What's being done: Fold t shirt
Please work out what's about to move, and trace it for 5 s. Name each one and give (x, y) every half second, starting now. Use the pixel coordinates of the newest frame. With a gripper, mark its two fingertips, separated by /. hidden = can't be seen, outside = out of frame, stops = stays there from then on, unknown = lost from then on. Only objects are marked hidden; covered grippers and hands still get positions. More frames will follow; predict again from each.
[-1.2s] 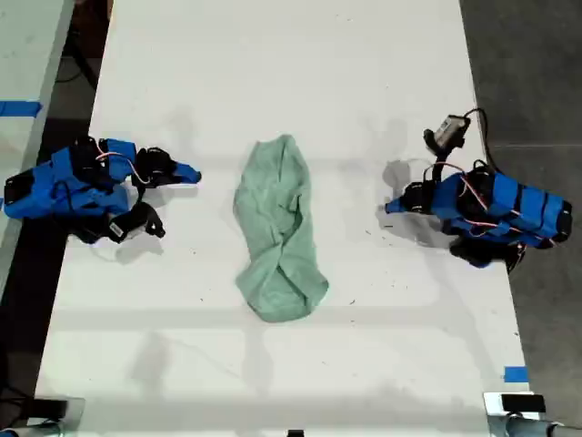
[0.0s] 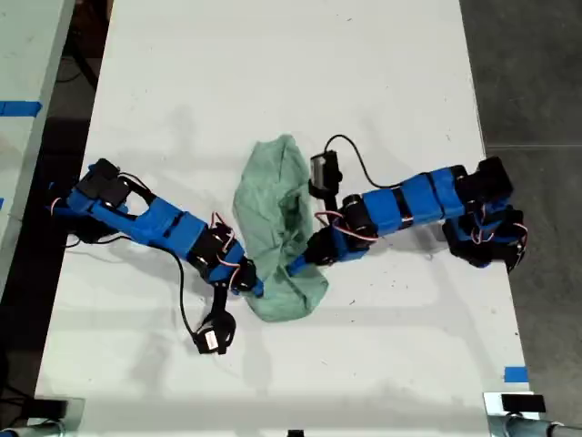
green t-shirt: (277, 229) (278, 231) (278, 234) (277, 235) (276, 221) (277, 210) stops
robot's left gripper: (251, 298)/(263, 299) (257, 303)/(267, 304) (272, 310)/(272, 310) (272, 307)/(272, 307) (258, 213)/(258, 213) (261, 173)/(268, 173) (255, 164)/(271, 163) (234, 190)/(234, 190) (189, 210)/(189, 210) (190, 227)/(190, 227) (198, 217)/(199, 217)
robot's right gripper: (319, 259)/(348, 255) (313, 273)/(329, 269) (314, 278)/(315, 278) (305, 283)/(307, 283) (290, 208)/(291, 208) (284, 155)/(288, 155) (306, 152)/(332, 149) (343, 165)/(349, 165) (398, 204)/(400, 204) (393, 246)/(397, 246) (388, 244)/(396, 237)

